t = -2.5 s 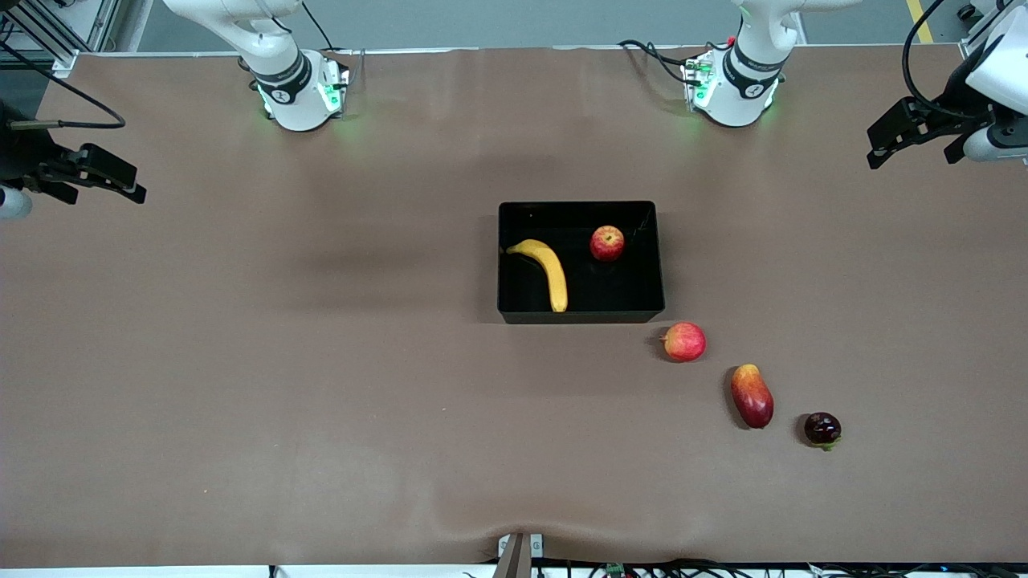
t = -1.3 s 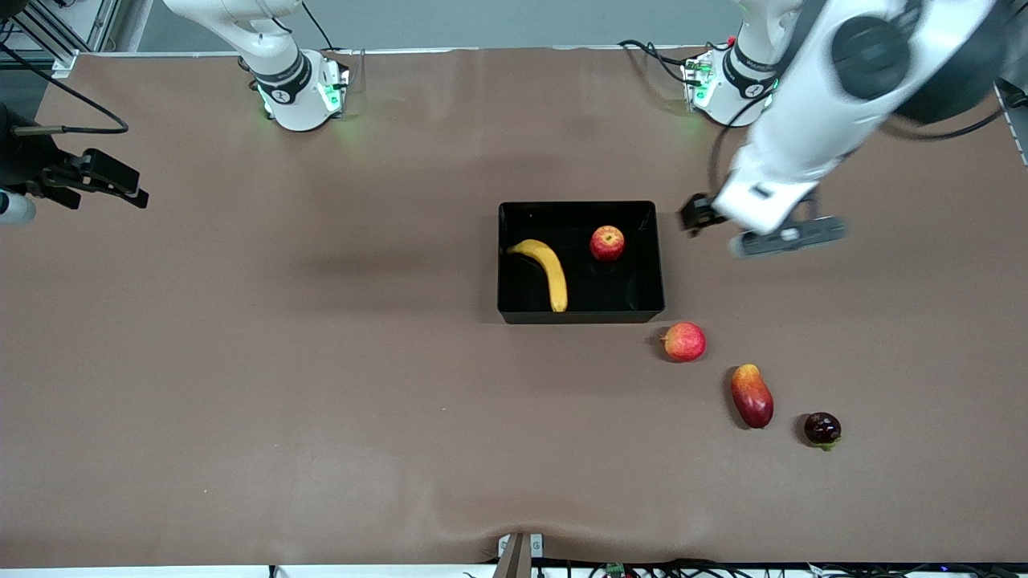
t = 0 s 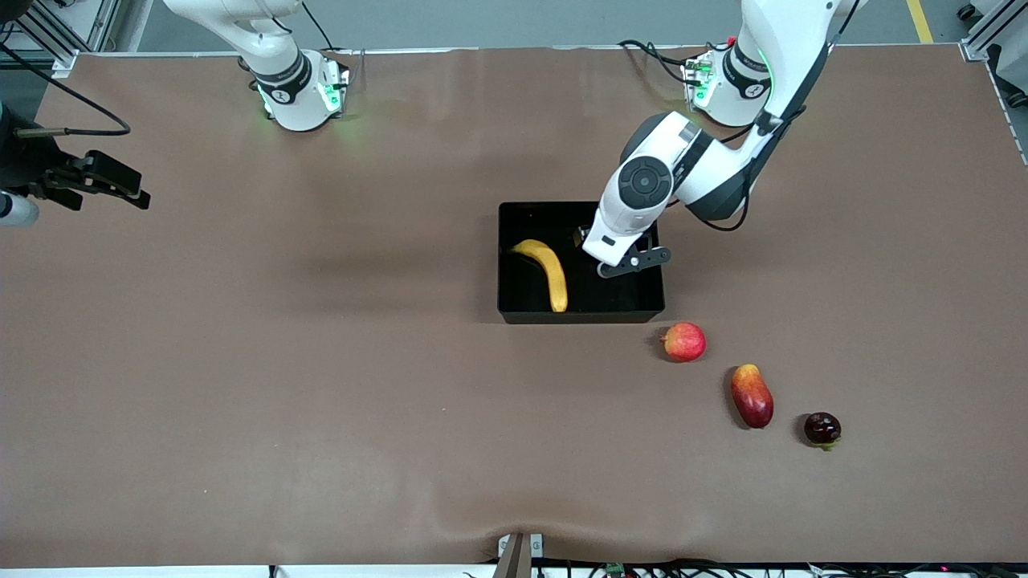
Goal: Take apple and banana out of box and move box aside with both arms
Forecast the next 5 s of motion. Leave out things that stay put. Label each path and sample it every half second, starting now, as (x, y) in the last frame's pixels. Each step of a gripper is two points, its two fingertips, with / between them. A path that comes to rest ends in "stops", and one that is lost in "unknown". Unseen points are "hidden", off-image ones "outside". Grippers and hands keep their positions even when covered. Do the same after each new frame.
red apple: hidden hidden hidden hidden hidden (800, 320) (817, 337) (816, 351) hidden (816, 353) (816, 353)
robot's left gripper: (588, 242)/(630, 230) (582, 246)/(622, 235) (585, 247)/(622, 236) (584, 256)/(615, 247) (675, 295)/(713, 284) (787, 319)/(825, 310) (803, 345)/(837, 337) (798, 353)/(837, 343) (768, 342)/(815, 335) (631, 298)/(679, 291) (542, 281)/(586, 274)

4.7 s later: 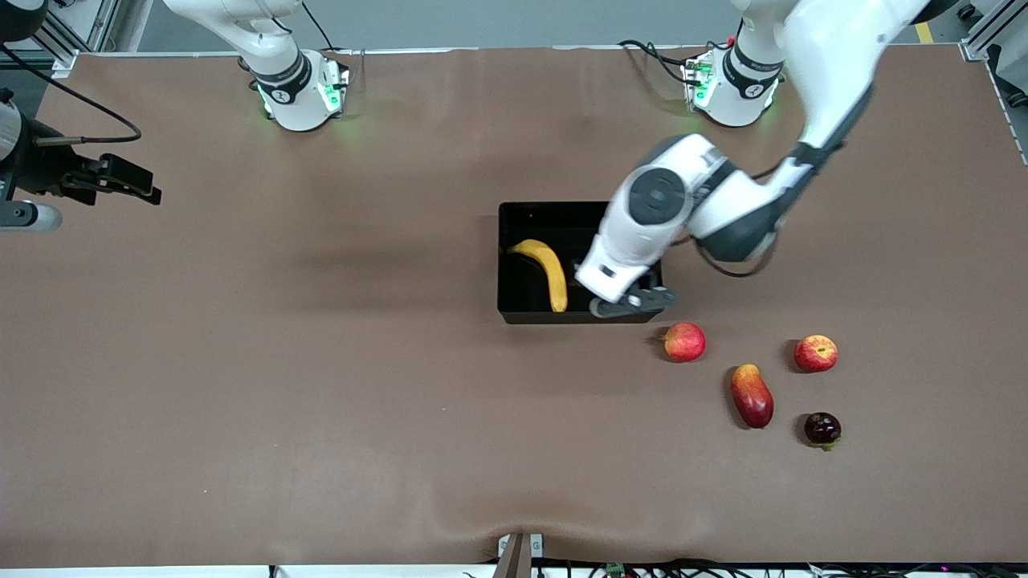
yellow banana: (546, 270) (546, 270) (545, 271) (534, 279) (554, 284) (599, 290) (666, 298) (732, 305) (741, 312) stops
robot's left gripper: (587, 284)/(634, 277) (536, 284)/(578, 278) (521, 282)/(561, 277) (528, 285)/(546, 284) (537, 292)/(556, 290) (631, 291)/(653, 289) (744, 300)/(766, 299) (748, 314)/(767, 315) (738, 321)/(755, 325) (731, 326)/(748, 333) (720, 330)/(763, 348)
robot's right gripper: (97, 199)/(157, 198) (97, 199)/(157, 198) (97, 199)/(157, 198) (97, 199)/(157, 198) (97, 199)/(157, 198) (103, 200)/(162, 198) (177, 222)/(235, 213) (298, 245)/(352, 232) (429, 261)/(477, 247) (479, 278)/(522, 265) (469, 293)/(511, 278)

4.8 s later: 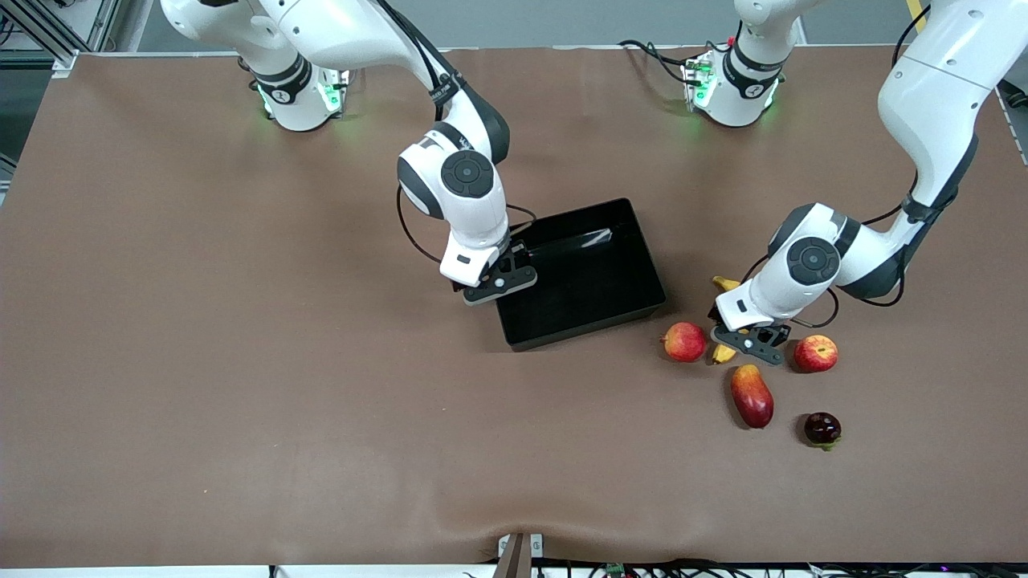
black box: (572, 275) (572, 275) (568, 275) (560, 275) (501, 283) (368, 316) (261, 336) (202, 329) (211, 349) stops
robot's left gripper: (720, 326)/(753, 341) (744, 329)/(793, 345) (799, 330)/(860, 341) (826, 315)/(890, 323) (854, 272)/(924, 277) (854, 259)/(925, 253) (845, 257)/(916, 251) (847, 240)/(917, 233) (857, 205)/(930, 199) (847, 186)/(918, 181) (849, 197)/(917, 190)
robot's right gripper: (471, 291)/(513, 276) (466, 296)/(507, 281) (480, 301)/(508, 292) (490, 295)/(492, 294) (421, 298)/(424, 297) (276, 326)/(279, 326) (140, 330)/(142, 330) (116, 331)/(118, 331) (136, 349)/(138, 349) (102, 357)/(129, 357) (84, 334)/(130, 331)

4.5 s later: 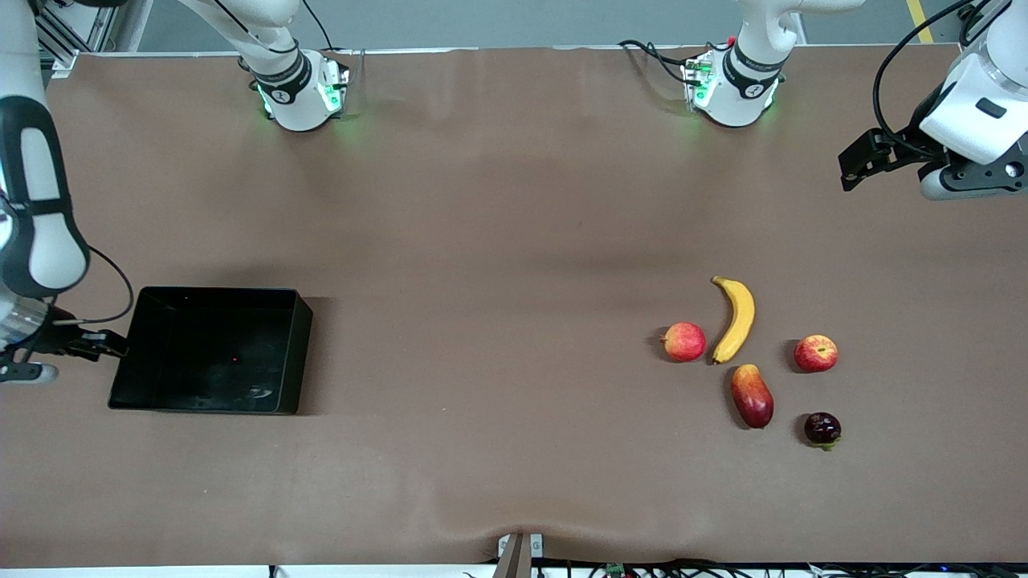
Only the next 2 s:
robot's left gripper: (847, 186)/(917, 181) (849, 197)/(917, 191) (854, 201)/(922, 194) (881, 188)/(952, 181) (889, 184)/(959, 177)
robot's right gripper: (98, 356)/(128, 356) (87, 331)/(133, 328) (113, 274)/(160, 273) (117, 244)/(171, 246) (85, 204)/(143, 209)

